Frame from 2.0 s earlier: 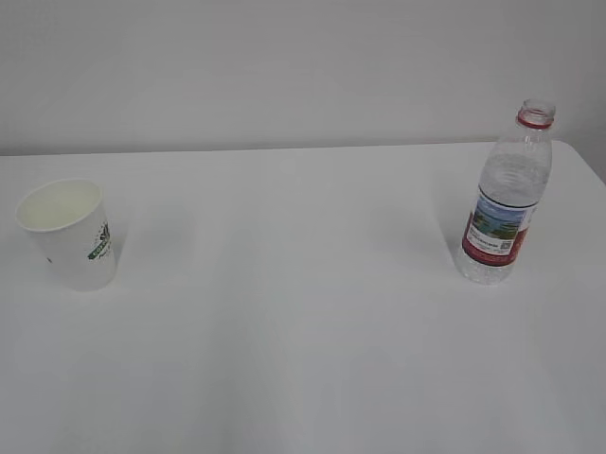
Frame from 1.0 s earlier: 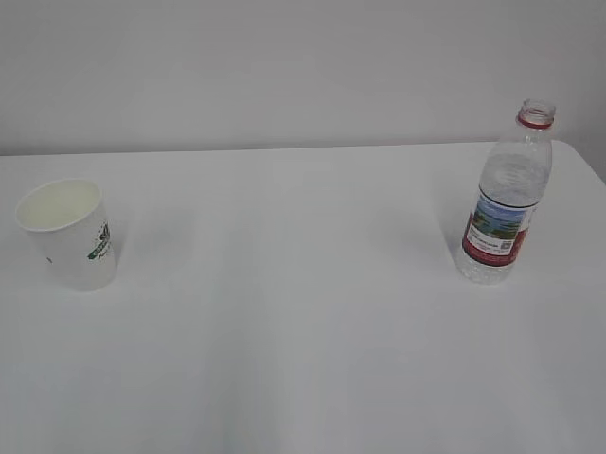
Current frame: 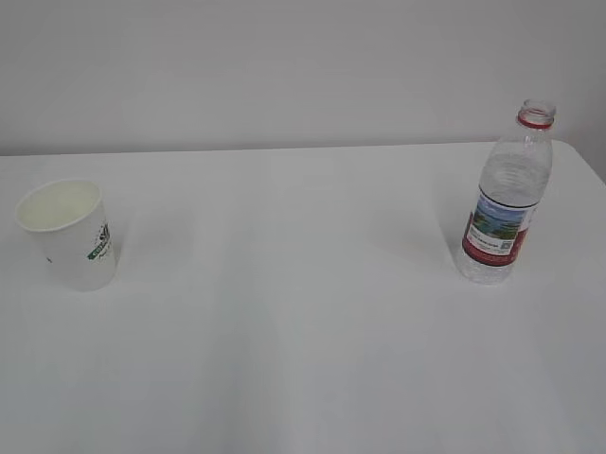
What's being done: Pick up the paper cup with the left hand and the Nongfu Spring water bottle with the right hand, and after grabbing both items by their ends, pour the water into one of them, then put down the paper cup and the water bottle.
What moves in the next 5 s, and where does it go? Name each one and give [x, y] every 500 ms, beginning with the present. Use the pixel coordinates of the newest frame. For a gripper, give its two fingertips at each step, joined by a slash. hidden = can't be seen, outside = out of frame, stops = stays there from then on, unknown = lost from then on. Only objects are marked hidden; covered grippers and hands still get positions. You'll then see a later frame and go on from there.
robot's left gripper: outside outside outside outside outside outside outside outside/[30, 218] [13, 276]/[53, 281] [27, 297]/[66, 303] [23, 295]/[63, 300]
robot's right gripper: outside outside outside outside outside outside [598, 185]/outside [597, 232]/outside [558, 257]/outside [527, 261]/[577, 256] [508, 284]/[562, 281]

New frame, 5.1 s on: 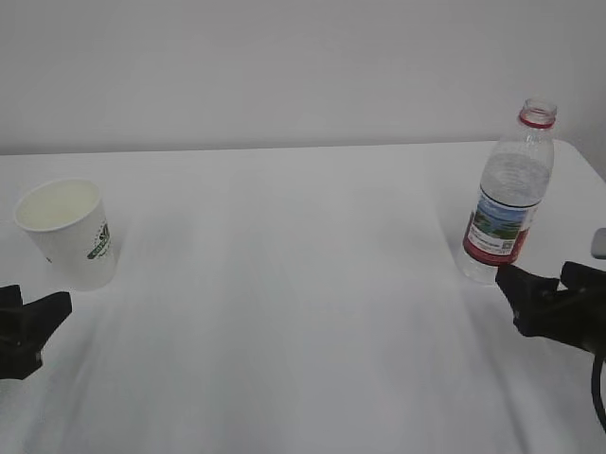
clear water bottle with red label: [506, 197] [506, 197] [506, 197] [506, 197] [505, 197] [494, 195] [500, 206] [521, 215] [538, 207] [552, 201] [553, 199]
robot's left gripper: [23, 295]/[63, 300] [23, 295]/[63, 300] [23, 295]/[62, 300] [23, 295]/[63, 300] [23, 295]/[63, 300] [23, 295]/[63, 300] [23, 295]/[63, 300] [23, 295]/[62, 300] [20, 294]/[60, 299] [13, 279]/[59, 281] [36, 283]/[89, 284]
robot's right gripper: [506, 277]/[563, 274] [484, 256]/[541, 255] [468, 233]/[521, 233] [460, 202]/[513, 202] [458, 210]/[508, 209] [452, 212]/[489, 209] [457, 223]/[494, 218] [473, 233]/[513, 226] [483, 227]/[525, 216] [495, 221]/[539, 208] [496, 221]/[539, 207]

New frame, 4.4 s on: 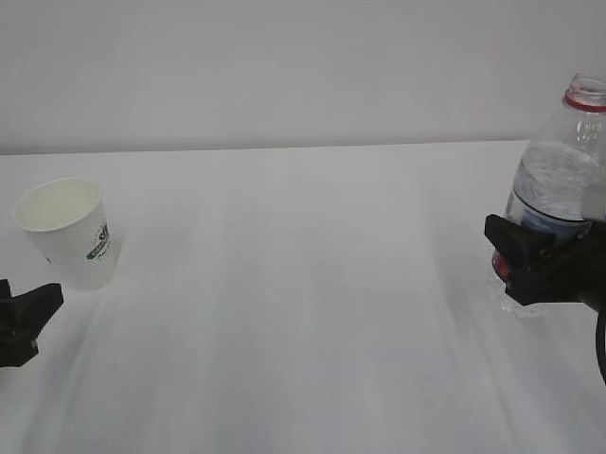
white paper cup: [70, 233] [70, 233] [70, 233] [70, 233] [75, 228] [81, 222] [85, 216] [89, 211] [91, 209] [93, 207] [105, 196]
robot's left gripper: [12, 290]/[54, 293] [31, 281]/[85, 284] [42, 276]/[95, 277] [39, 257]/[94, 256] [48, 240]/[101, 238] [56, 226]/[108, 225] [65, 242]/[116, 240] [72, 234]/[122, 232] [78, 225]/[127, 223] [84, 226]/[126, 225] [98, 218]/[136, 220]

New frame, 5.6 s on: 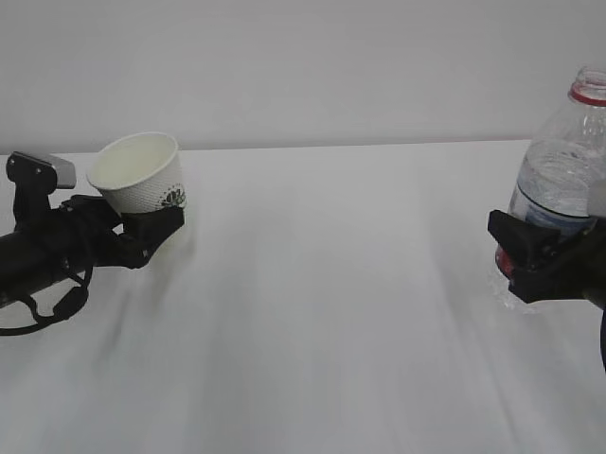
white paper cup: [143, 189] [178, 231] [232, 269] [303, 288] [328, 296] [348, 327] [371, 342] [393, 342] [397, 343] [402, 344] [406, 354]
clear water bottle with red label: [555, 197] [555, 197] [555, 199] [559, 210] [571, 206] [582, 217] [583, 227] [581, 233] [577, 236] [573, 239] [570, 244]
robot's left gripper: [147, 206]/[179, 216] [186, 243]/[208, 261] [241, 280]/[258, 307] [307, 298]/[325, 334] [330, 305]/[349, 344] [349, 335]/[367, 382] [351, 351]/[368, 402] [388, 343]/[407, 398] [388, 337]/[409, 389] [389, 343]/[410, 395] [394, 362]/[410, 419]
robot's right gripper: [495, 221]/[539, 207] [495, 221]/[539, 207] [495, 223]/[539, 209] [499, 235]/[543, 221] [515, 234]/[561, 216] [535, 236]/[583, 216] [532, 261]/[577, 234] [533, 264]/[576, 232] [534, 267]/[575, 229] [537, 270]/[572, 225] [540, 272]/[570, 223]

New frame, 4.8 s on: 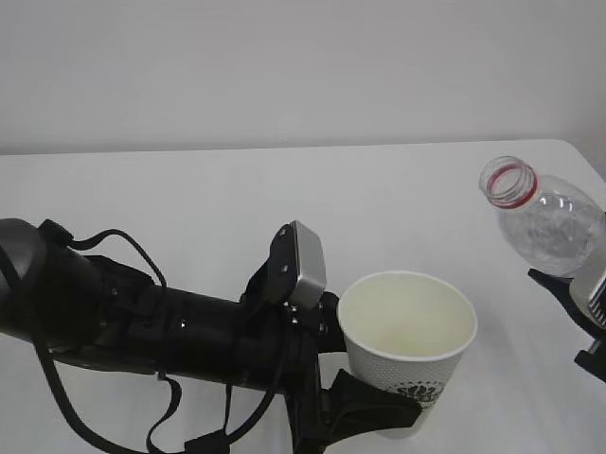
white paper cup: [405, 349] [406, 363] [406, 370] [407, 373] [408, 375] [408, 374] [408, 374] [408, 372] [408, 364] [407, 357] [407, 357]
clear water bottle with red label: [571, 242] [569, 247] [566, 253] [563, 255] [562, 251] [562, 243] [561, 240] [561, 232] [564, 222] [567, 211] [569, 203]
robot's left gripper: [393, 354]/[412, 410] [394, 365]/[410, 423] [393, 373]/[407, 433] [392, 377]/[405, 438] [395, 376]/[408, 438] [397, 376]/[410, 438] [398, 376]/[411, 438] [398, 375]/[411, 437] [398, 369]/[412, 429] [397, 361]/[414, 419] [397, 360]/[413, 417]
robot's right gripper: [539, 271]/[571, 223] [541, 273]/[568, 222] [543, 273]/[566, 220] [545, 271]/[563, 217] [544, 262]/[561, 208] [548, 251]/[565, 196] [548, 246]/[564, 192] [547, 236]/[564, 181] [547, 226]/[567, 171] [554, 214]/[576, 159] [559, 205]/[582, 150]

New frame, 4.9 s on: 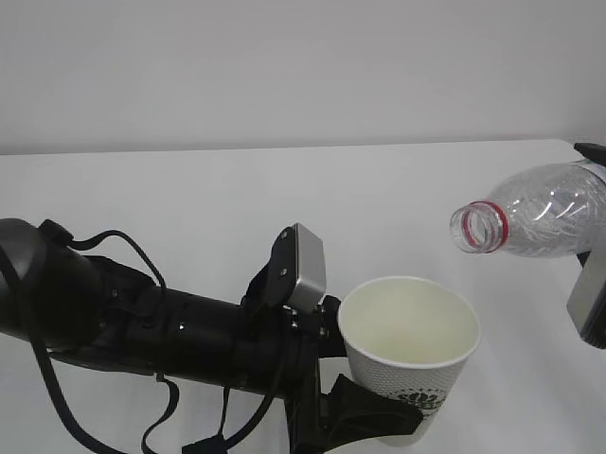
robot's right gripper: [559, 206]/[582, 150] [554, 203]/[575, 148] [553, 203]/[573, 149] [553, 198]/[574, 144] stops

